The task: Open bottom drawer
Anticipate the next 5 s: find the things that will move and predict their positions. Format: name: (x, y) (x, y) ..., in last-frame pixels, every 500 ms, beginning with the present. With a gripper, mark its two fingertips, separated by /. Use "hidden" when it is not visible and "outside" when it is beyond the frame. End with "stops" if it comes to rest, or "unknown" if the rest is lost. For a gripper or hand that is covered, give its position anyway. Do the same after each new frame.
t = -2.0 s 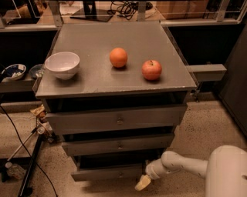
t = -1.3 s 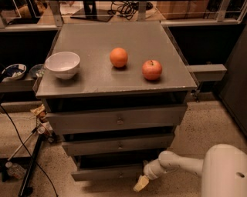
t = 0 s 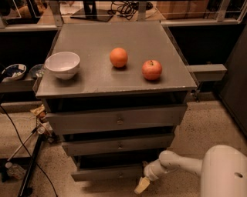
robot gripper: (144, 162)/(137, 192) (145, 164)/(137, 194) (146, 165)/(139, 195) (146, 166)/(139, 195) (146, 166)/(139, 195) (146, 166)/(139, 195) (146, 167)/(139, 195) (146, 170)/(140, 195) (149, 181)/(145, 195) (149, 179)/(144, 195) (149, 171)/(142, 195)

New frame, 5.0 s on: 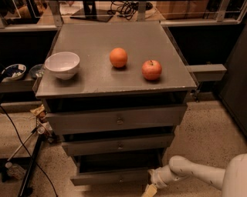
robot gripper: (149, 171)/(142, 195) (149, 167)/(142, 195) (149, 165)/(142, 194) (146, 164)/(139, 191) (146, 165)/(138, 191) (146, 166)/(138, 193) (146, 167)/(139, 195) stops

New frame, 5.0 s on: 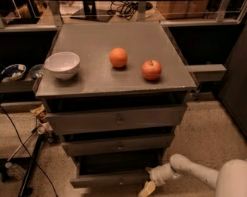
robot gripper: (147, 169)/(140, 195) (147, 169)/(141, 195) (147, 170)/(142, 195) (149, 168)/(142, 195) (149, 165)/(141, 191) (148, 165)/(141, 190) (147, 167)/(140, 192) (147, 168)/(141, 194) (148, 170)/(143, 195) stops

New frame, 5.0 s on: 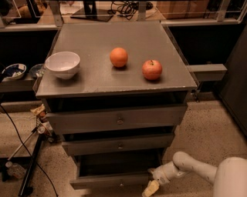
robot gripper: (149, 170)/(144, 195) (149, 171)/(144, 195) (150, 172)/(144, 195) (150, 171)/(144, 195) (150, 168)/(143, 194) (148, 167)/(141, 192) (147, 169)/(140, 193) (146, 169)/(139, 193) (146, 166)/(139, 192) (147, 163)/(140, 189) (146, 166)/(138, 192)

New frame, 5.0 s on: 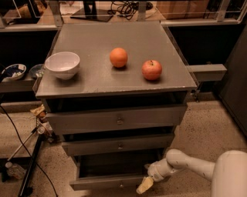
robot gripper: (146, 166)/(138, 192) (145, 168)/(137, 193) (145, 169)/(137, 195) (145, 170)/(137, 195) (145, 170)/(138, 195) (145, 170)/(138, 195) (145, 171)/(139, 195) (145, 172)/(139, 195) stops

